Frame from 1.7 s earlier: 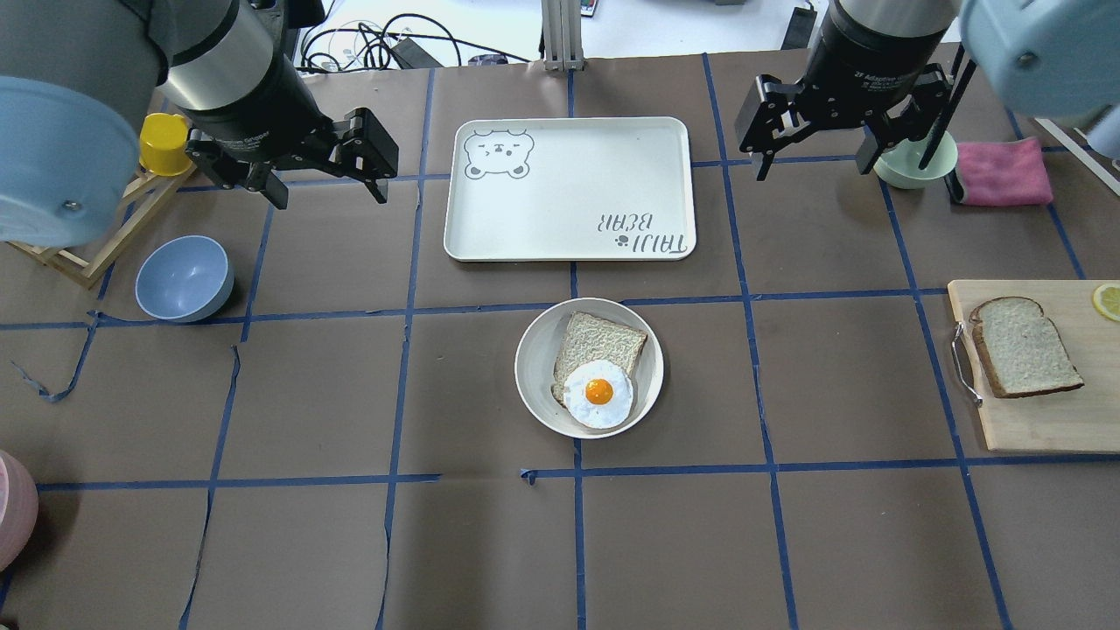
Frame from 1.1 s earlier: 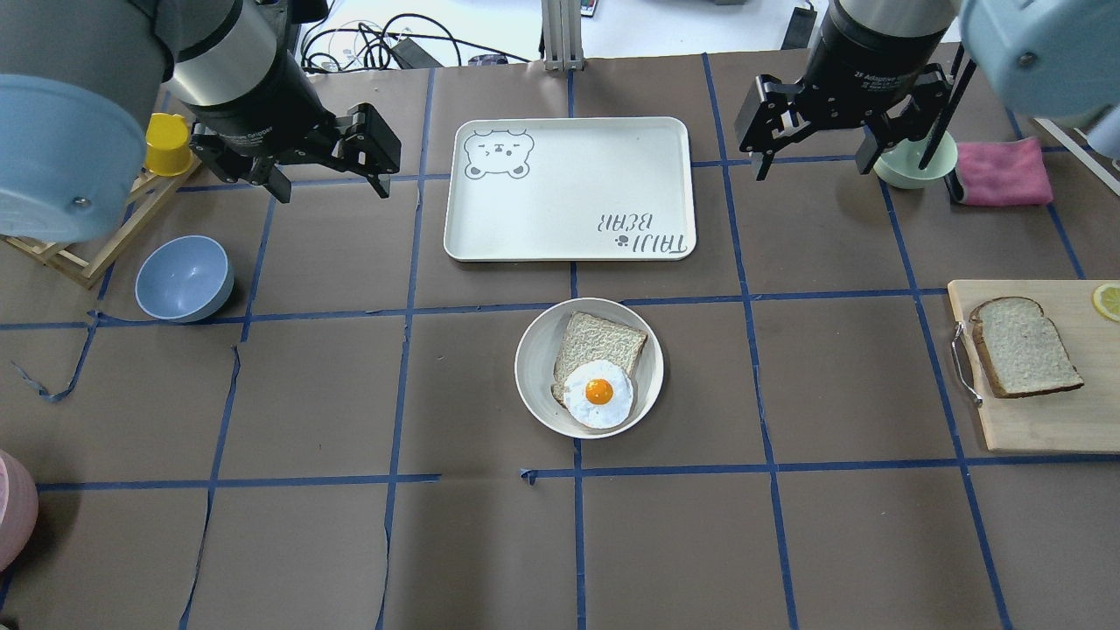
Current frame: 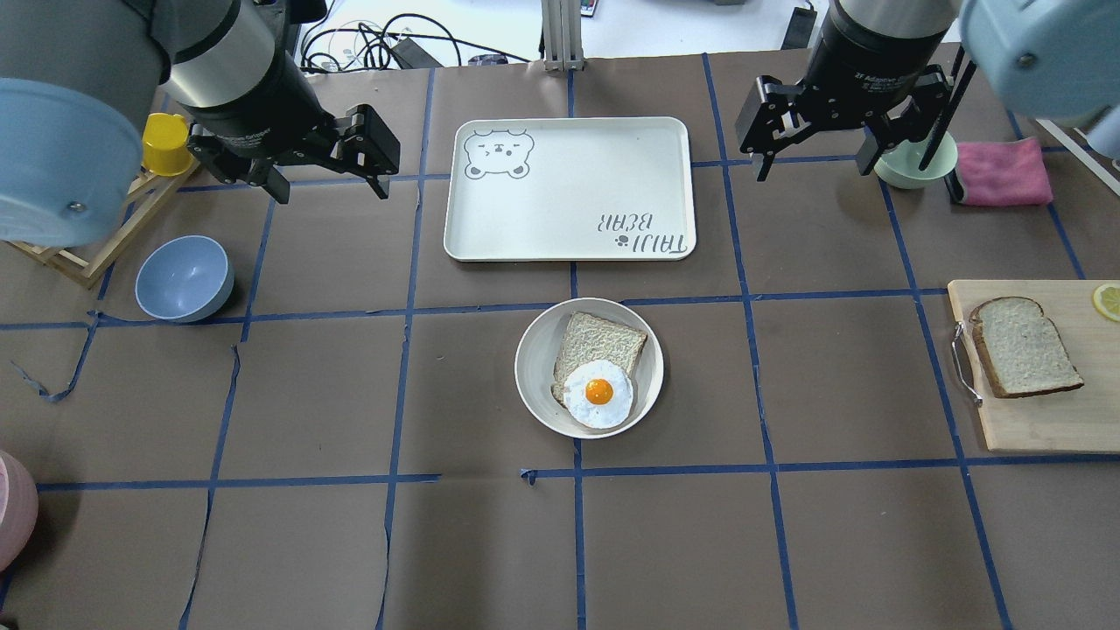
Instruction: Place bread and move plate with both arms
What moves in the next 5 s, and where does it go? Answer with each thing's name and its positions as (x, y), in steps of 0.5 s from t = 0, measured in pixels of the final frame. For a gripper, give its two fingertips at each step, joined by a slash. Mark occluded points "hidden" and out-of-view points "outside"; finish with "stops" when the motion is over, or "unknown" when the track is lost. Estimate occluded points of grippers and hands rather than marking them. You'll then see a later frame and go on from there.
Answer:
robot's right gripper: (768, 172)/(866, 166) (768, 172)/(867, 166) (768, 172)/(867, 166) (770, 172)/(869, 166) (786, 170)/(883, 169) (850, 172)/(944, 182) (921, 182)/(1012, 200) (976, 194)/(1059, 210) (1022, 218)/(1092, 229) (1035, 263)/(1094, 269) (1052, 291)/(1102, 292)

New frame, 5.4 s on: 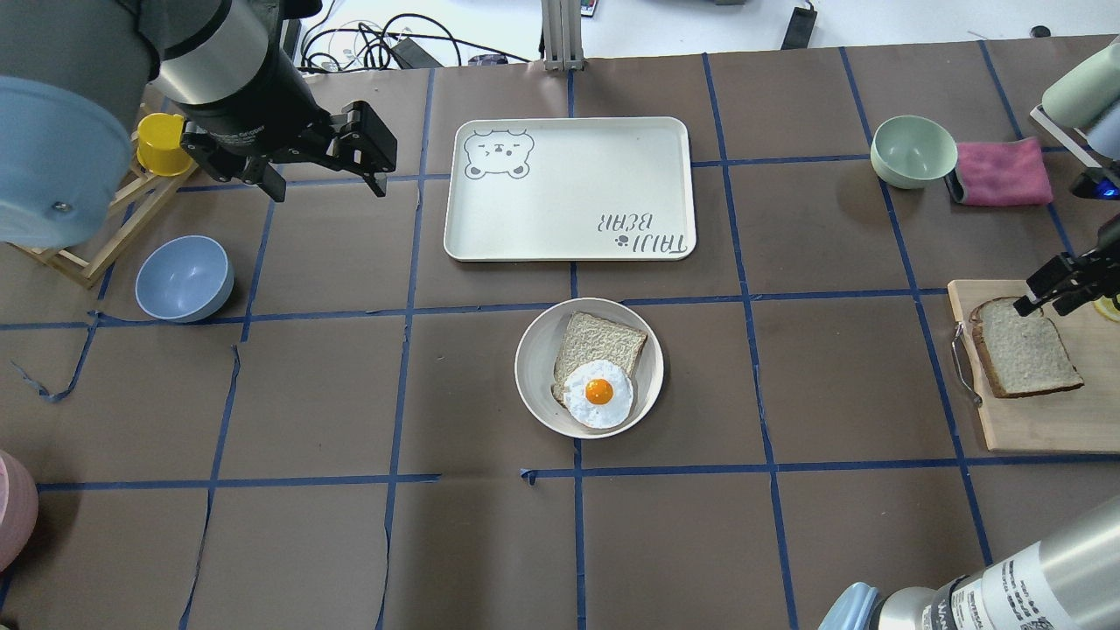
bread slice with dark crust: (1025, 347) (1025, 347) (1022, 347) (1013, 350) (1010, 348) (1010, 346) (1016, 332) (1013, 298) (923, 257) (792, 256) (653, 296)
robot's right gripper: (1058, 300)/(1103, 300) (1052, 310)/(1092, 309) (1055, 319)/(1087, 318) (1073, 328)/(1084, 327) (1080, 324)/(1084, 324) (1083, 319)/(1085, 318) (1104, 301)/(1106, 301) (1106, 263)/(1109, 263) (1007, 213)/(1009, 213) (796, 225)/(799, 225) (649, 288)/(651, 287)

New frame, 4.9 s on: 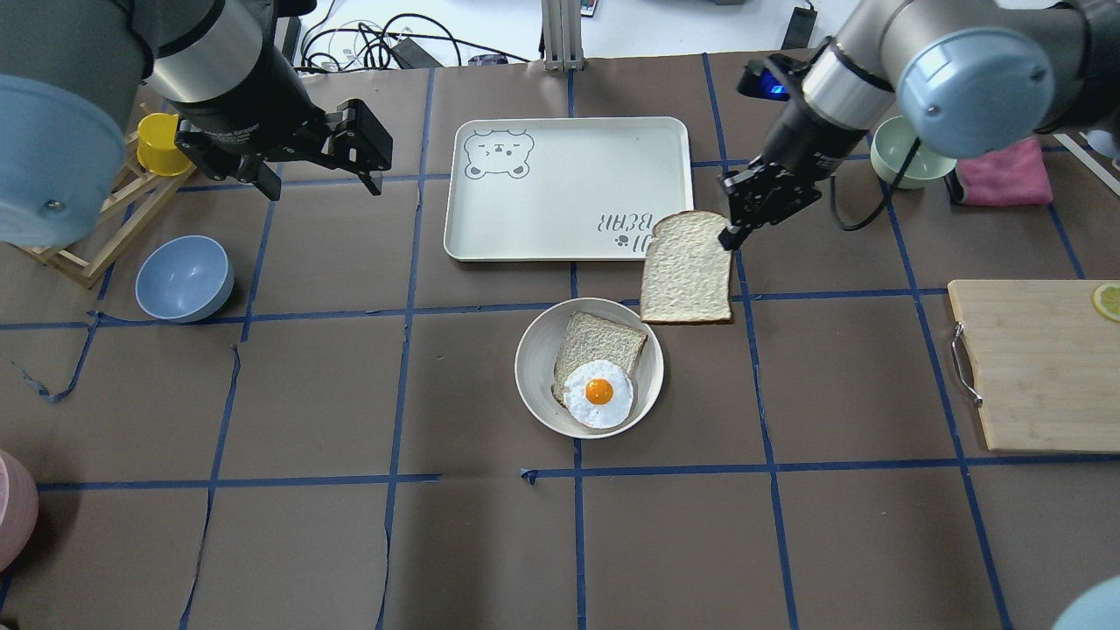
bread slice with dark crust: (686, 268) (588, 352) stops
robot's left gripper: (282, 192)/(374, 187) (281, 192)/(373, 186) (282, 192)/(373, 186) (283, 192)/(374, 187) (287, 193)/(377, 187) (298, 196)/(386, 188) (345, 218)/(430, 200) (442, 280)/(513, 253) (474, 318)/(539, 296) (476, 357)/(535, 350) (483, 368)/(530, 365)
robot's right gripper: (672, 265)/(675, 265) (635, 328)/(637, 328) (637, 305)/(648, 303) (647, 209)/(716, 193) (728, 159)/(819, 135) (746, 135)/(847, 111) (738, 139)/(837, 118) (728, 147)/(826, 128) stops

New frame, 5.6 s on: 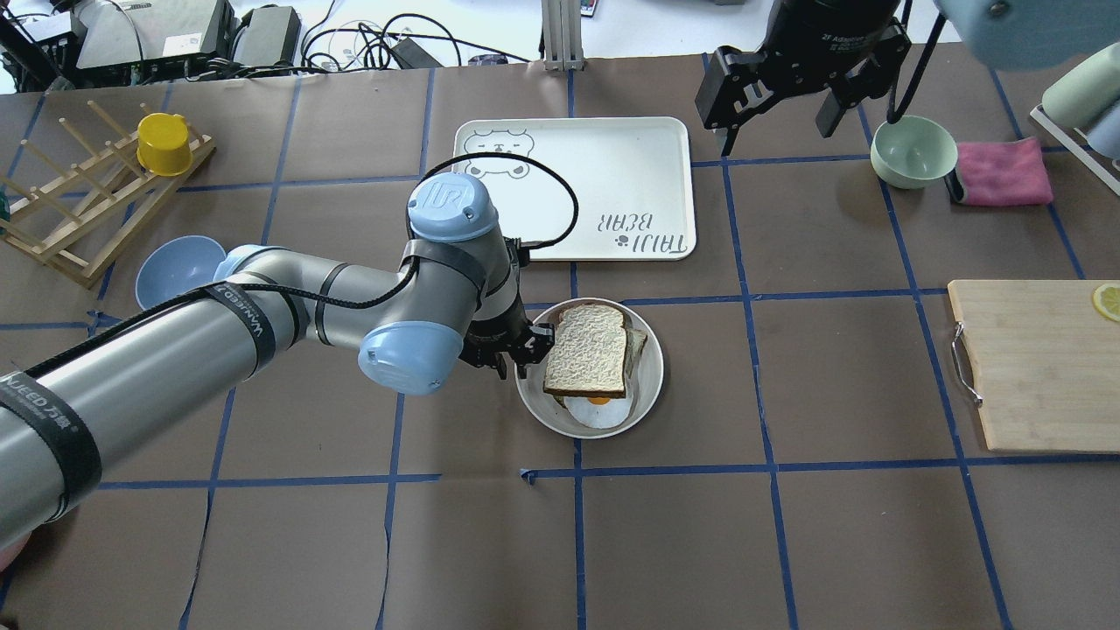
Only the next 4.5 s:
bread slice with dark crust: (588, 352) (583, 340) (577, 284) (565, 218) (562, 177) stops
round white plate: (588, 367) (585, 355) (576, 298) (562, 232) (559, 190) stops
bread slice with fried egg: (599, 369) (594, 359) (585, 304) (572, 236) (569, 195) stops
robot's left gripper: (505, 370)/(512, 370) (508, 354)/(511, 354) (496, 301)/(499, 300) (485, 238)/(488, 237) (488, 195)/(490, 194) (494, 195)/(497, 193) (461, 187)/(499, 174) (390, 187)/(464, 167) (302, 237)/(394, 233) (279, 258)/(374, 260)

